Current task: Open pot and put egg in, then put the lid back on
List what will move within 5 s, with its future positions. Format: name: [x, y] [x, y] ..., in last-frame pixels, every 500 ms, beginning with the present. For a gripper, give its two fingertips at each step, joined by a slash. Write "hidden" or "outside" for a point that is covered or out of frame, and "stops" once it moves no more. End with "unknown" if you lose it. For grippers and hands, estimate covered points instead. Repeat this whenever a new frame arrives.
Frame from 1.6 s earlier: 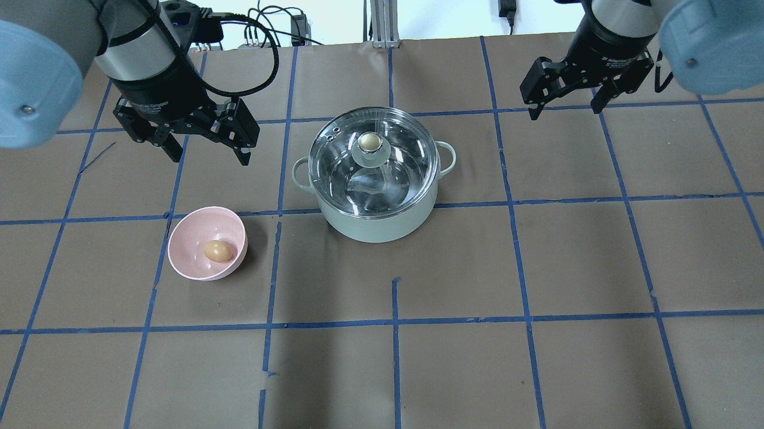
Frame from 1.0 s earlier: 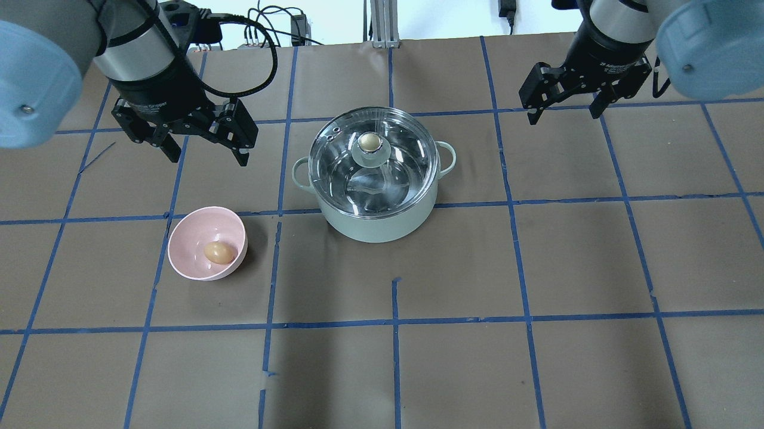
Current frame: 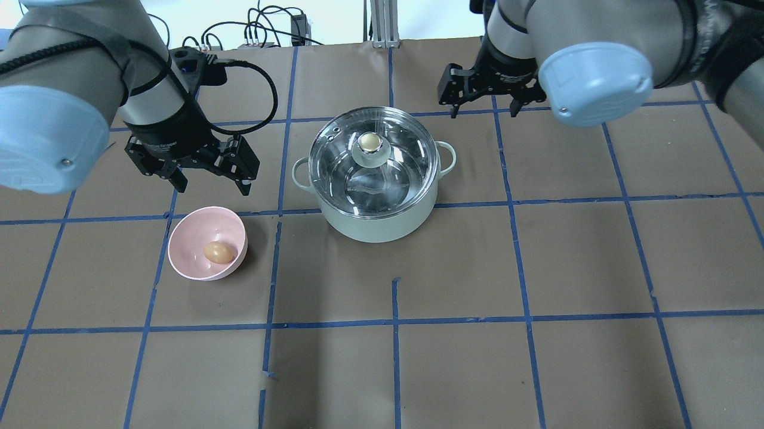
glass pot lid: [374, 162] [374, 162] [374, 162] [374, 162] [374, 162] [374, 162] [374, 162] [374, 162] [375, 162] [405, 145] [435, 129]
robot's left gripper: [186, 189]/[245, 191] [177, 223]/[226, 225] [178, 235]/[223, 235] [182, 238]/[226, 238] [187, 238]/[230, 238] [190, 239]/[232, 240] [191, 242]/[233, 242] [192, 243]/[234, 243] [193, 250]/[235, 251] [194, 255]/[236, 255] [197, 256]/[235, 256]
robot's right gripper: [456, 112]/[511, 112] [410, 107]/[463, 111] [389, 109]/[440, 114] [389, 110]/[440, 114] [390, 112]/[439, 116] [377, 123]/[424, 128] [351, 138]/[398, 147] [349, 140]/[394, 148] [362, 143]/[387, 148] [368, 133]/[394, 138] [414, 103]/[442, 107]

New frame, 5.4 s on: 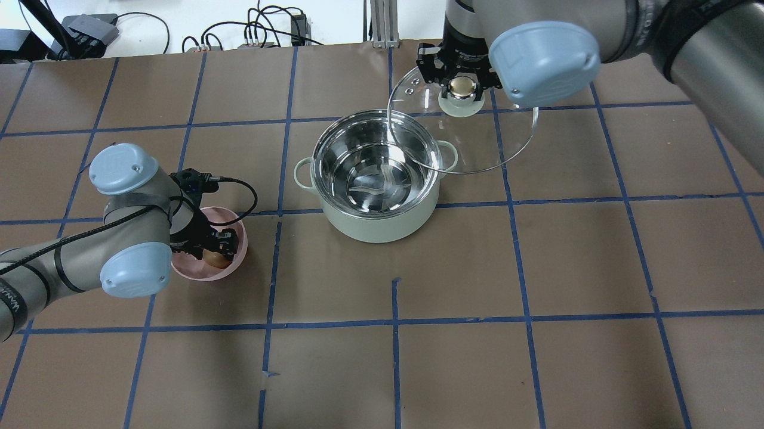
brown egg: [216, 256] [216, 256] [215, 253] [207, 228] [199, 202] [248, 189] [304, 177] [361, 165] [370, 167] [371, 171] [372, 174]
glass pot lid: [462, 118] [506, 103] [539, 96] [546, 95] [553, 93] [562, 93] [570, 92] [579, 92] [578, 95] [576, 99] [551, 105]
robot's left gripper: [203, 256]/[230, 256] [203, 255]/[230, 255] [202, 253]/[229, 253] [191, 224]/[220, 224] [183, 201]/[215, 201] [236, 168]/[268, 167] [320, 148]/[351, 145] [351, 162]/[379, 159] [355, 167]/[383, 164] [338, 152]/[384, 148] [278, 145]/[334, 140]
robot's right gripper: [446, 92]/[476, 95] [493, 76]/[524, 79] [525, 73]/[557, 74] [532, 72]/[565, 73] [538, 70]/[570, 70] [561, 68]/[594, 68] [562, 69]/[595, 68] [565, 69]/[598, 68] [566, 70]/[598, 68] [564, 78]/[597, 76] [550, 79]/[583, 79]

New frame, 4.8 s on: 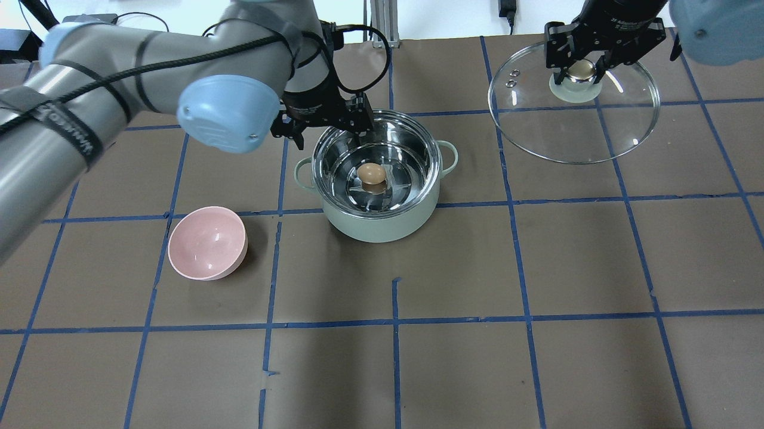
glass pot lid: [574, 101] [513, 111] [449, 123] [394, 138] [374, 156] [374, 158] stops
robot's left gripper: [304, 145]/[356, 142] [239, 148]/[298, 143] [195, 160]/[256, 159] [182, 163]/[243, 160] stops
robot's right gripper: [559, 78]/[591, 78] [518, 84]/[550, 86] [432, 95]/[461, 100] [380, 112]/[407, 119] [361, 130]/[387, 138] [359, 133]/[385, 140] [360, 135]/[385, 141] [361, 138]/[387, 145] [361, 136]/[392, 143] [387, 111]/[424, 116] [468, 90]/[524, 91]

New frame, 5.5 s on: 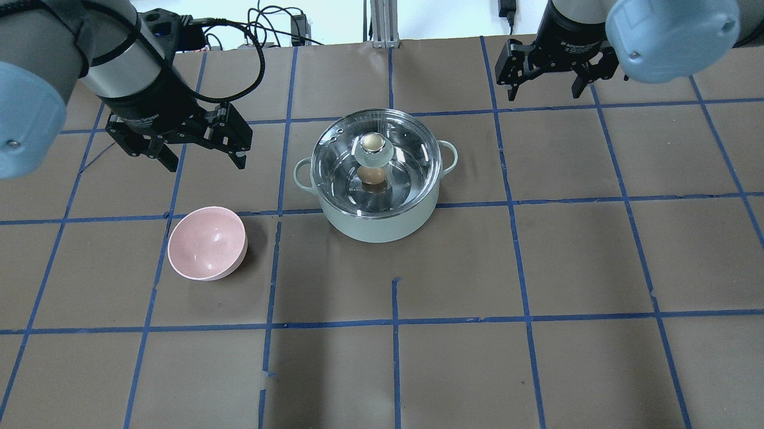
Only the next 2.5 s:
robot's right gripper: [513, 96]/[572, 94] [509, 109]/[568, 106] [506, 116]/[564, 112] [502, 116]/[560, 113] stops

